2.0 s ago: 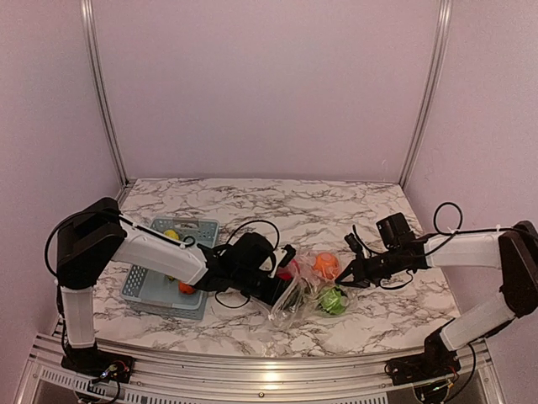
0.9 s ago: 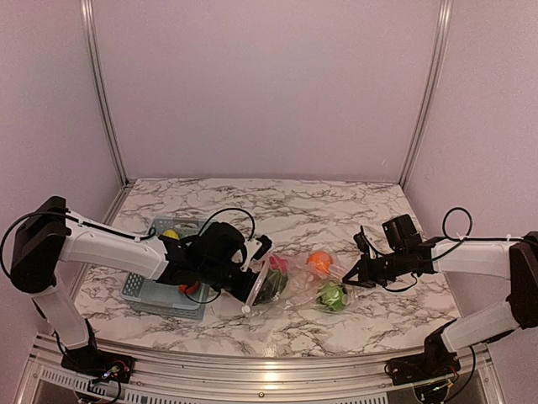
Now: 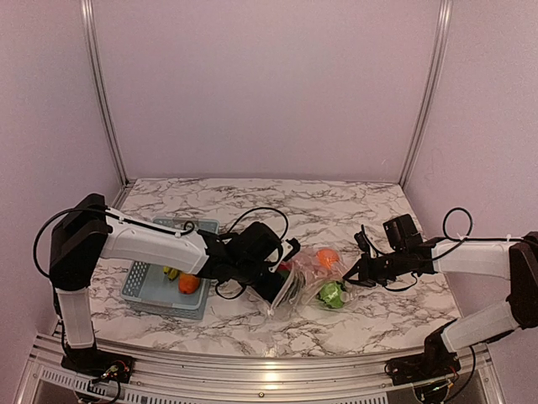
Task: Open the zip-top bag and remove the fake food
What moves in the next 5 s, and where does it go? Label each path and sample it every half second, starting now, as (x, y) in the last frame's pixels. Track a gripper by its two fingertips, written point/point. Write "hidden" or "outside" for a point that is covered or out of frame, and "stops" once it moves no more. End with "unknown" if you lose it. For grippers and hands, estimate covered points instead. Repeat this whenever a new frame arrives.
clear zip-top bag: (306, 284) (303, 283) (300, 280) (294, 276) (291, 283) (291, 284) (291, 283) (296, 282) (299, 280) (303, 279) (303, 279)
green bell pepper: (288, 284) (289, 277) (268, 270) (246, 252) (193, 237) stops
robot's left gripper: (271, 276)/(293, 295) (271, 268)/(286, 281) (250, 261)/(264, 275) (233, 245)/(248, 256) (172, 235)/(189, 237) (170, 240)/(198, 242) (204, 261)/(220, 263) (252, 280)/(263, 283) (267, 264)/(289, 270) (271, 259)/(297, 271) (275, 254)/(300, 264)

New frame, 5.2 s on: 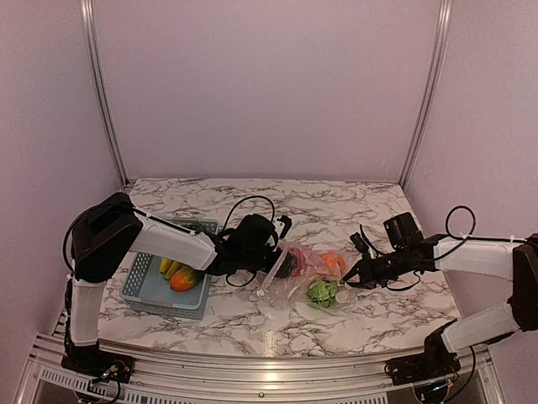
clear zip-top bag: (303, 279) (298, 279) (294, 280) (293, 282) (295, 281) (295, 281) (296, 280) (302, 279) (308, 278) stops
red apple: (293, 261) (273, 263) (236, 252) (195, 256) (158, 281) (150, 285) stops
small striped watermelon: (323, 293) (323, 291) (323, 289) (326, 287) (330, 284) (330, 285) (330, 285) (328, 282) (324, 279) (321, 279) (311, 271)
robot's left gripper: (281, 257)/(297, 264) (267, 256)/(284, 263) (231, 255)/(246, 258) (155, 249)/(173, 243) (136, 279)/(165, 270) (174, 256)/(200, 249) (239, 281)/(252, 279) (280, 273)/(292, 271) (296, 276)/(312, 273) (309, 271)/(328, 270) (299, 277)/(323, 282)
robot's right gripper: (341, 282)/(341, 282) (345, 279)/(345, 279) (347, 277)/(347, 277) (350, 272)/(350, 272) (345, 266)/(352, 269) (350, 270)/(359, 274) (349, 282)/(356, 285) (346, 293)/(351, 295) (342, 292)/(342, 292) (332, 291)/(332, 291) (329, 291)/(329, 291)

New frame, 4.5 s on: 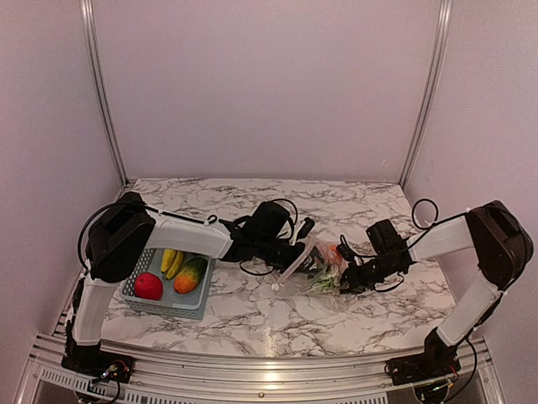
clear zip-top bag: (314, 274) (311, 276) (301, 275) (296, 274) (291, 273) stops
small striped watermelon: (321, 279) (311, 271) (288, 270) (255, 258) (221, 244) (174, 250) (167, 270) (172, 279) stops
orange fruit: (333, 257) (332, 256) (327, 257) (325, 258) stops
robot's left gripper: (309, 271)/(328, 270) (299, 277)/(323, 282) (275, 277)/(296, 279) (264, 265)/(285, 265) (215, 253)/(237, 251) (152, 264)/(178, 259) (147, 266)/(180, 263) (163, 234)/(194, 230) (209, 244)/(237, 242) (222, 256)/(249, 254) (223, 262)/(241, 259)
robot's right gripper: (332, 291)/(332, 291) (329, 291)/(329, 291) (337, 296)/(337, 296) (342, 294)/(342, 294) (344, 293)/(344, 293) (344, 290)/(344, 290) (337, 294)/(342, 295) (339, 271)/(356, 278) (343, 250)/(357, 258) (338, 253)/(346, 259) (340, 263)/(341, 264)

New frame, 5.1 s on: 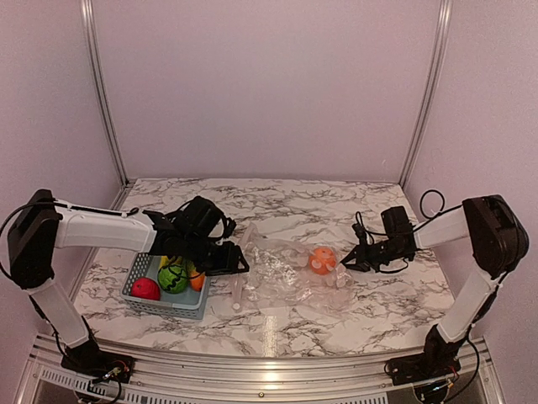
clear zip-top bag: (291, 274) (288, 273) (286, 272) (287, 275) (294, 282) (299, 286) (300, 286) (293, 287) (287, 285) (292, 283) (303, 285)
orange fruit: (322, 260) (319, 262) (317, 263) (314, 263) (311, 265) (307, 271) (305, 275) (291, 278) (287, 275) (294, 277) (316, 288)
robot's left gripper: (233, 271)/(248, 269) (249, 261)/(262, 258) (216, 235)/(224, 231) (248, 254)/(254, 253) (281, 277)/(288, 275) (292, 281)/(305, 276) (294, 276)/(312, 270) (283, 281)/(301, 276) (265, 280)/(285, 276) (268, 278)/(292, 276) (286, 270)/(313, 273)
robot's right gripper: (340, 265)/(340, 265) (335, 271)/(335, 271) (336, 273)/(336, 273) (334, 272)/(334, 272) (323, 273)/(323, 273) (313, 281)/(313, 281) (305, 290)/(305, 290) (311, 288)/(311, 288) (335, 276)/(335, 276) stops

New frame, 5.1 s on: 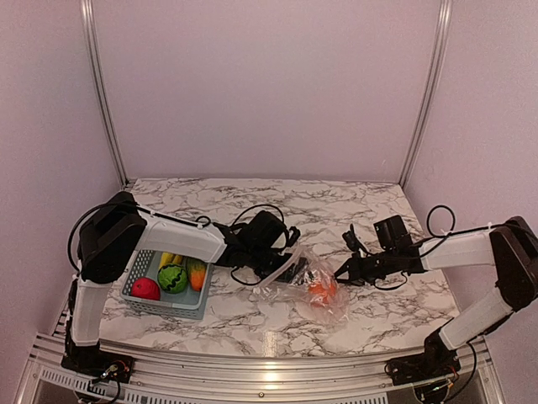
clear zip-top bag: (305, 286) (304, 292) (309, 299) (310, 303) (309, 307) (305, 307) (301, 302) (298, 303) (294, 291) (301, 284) (304, 273)
orange fruit: (322, 290) (319, 297) (326, 309) (327, 314) (325, 316) (317, 309) (310, 297) (298, 291) (271, 294) (252, 280) (238, 297)
robot's left gripper: (285, 276)/(312, 279) (288, 283)/(311, 291) (292, 284)/(314, 295) (290, 284)/(313, 295) (286, 286)/(309, 296) (289, 299)/(306, 311) (295, 293)/(312, 314) (298, 289)/(316, 308) (272, 288)/(289, 302) (254, 274)/(272, 286) (185, 235)/(207, 231)
robot's right gripper: (331, 279)/(331, 279) (326, 284)/(327, 284) (338, 284)/(351, 290) (341, 291)/(358, 303) (349, 320)/(361, 331) (333, 311)/(334, 312) (316, 300)/(316, 300) (302, 300)/(302, 300) (325, 283)/(325, 283) (341, 279)/(341, 279) (351, 274)/(351, 274)

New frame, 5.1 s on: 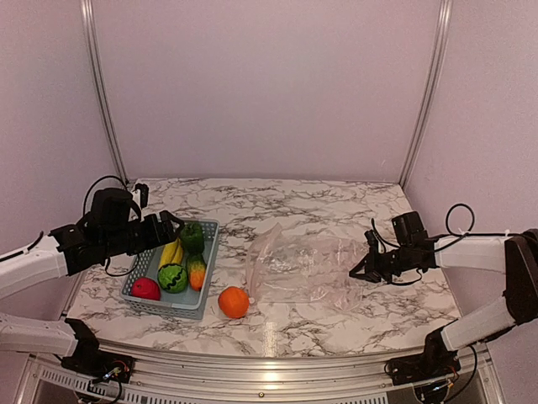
clear zip-top bag: (304, 269) (304, 269) (306, 269) (308, 269) (307, 268) (308, 265) (309, 259) (309, 255) (308, 253) (314, 251) (325, 247)
orange fruit: (234, 302) (253, 334) (253, 342) (254, 351) (249, 343) (223, 294) (188, 259) (180, 252) (178, 255) stops
yellow bananas: (171, 254) (171, 254) (171, 254) (171, 254) (171, 254) (170, 254) (168, 253) (163, 253) (160, 254) stops
robot's left gripper: (161, 233)/(185, 225) (201, 261)/(225, 278) (277, 320)/(290, 353) (264, 339)/(272, 371) (259, 337)/(265, 359) (207, 246)/(223, 255) (159, 247)/(181, 247) (195, 214)/(220, 214) (271, 216)/(290, 218) (261, 220)/(262, 220) (235, 194)/(259, 185)
robot's right gripper: (350, 274)/(350, 274) (349, 272)/(349, 272) (352, 273)/(352, 273) (353, 274)/(353, 274) (352, 272)/(352, 272) (351, 271)/(351, 271) (350, 263)/(350, 263) (352, 256)/(352, 256) (351, 253)/(351, 253) (363, 250)/(363, 250) (376, 240)/(384, 247)

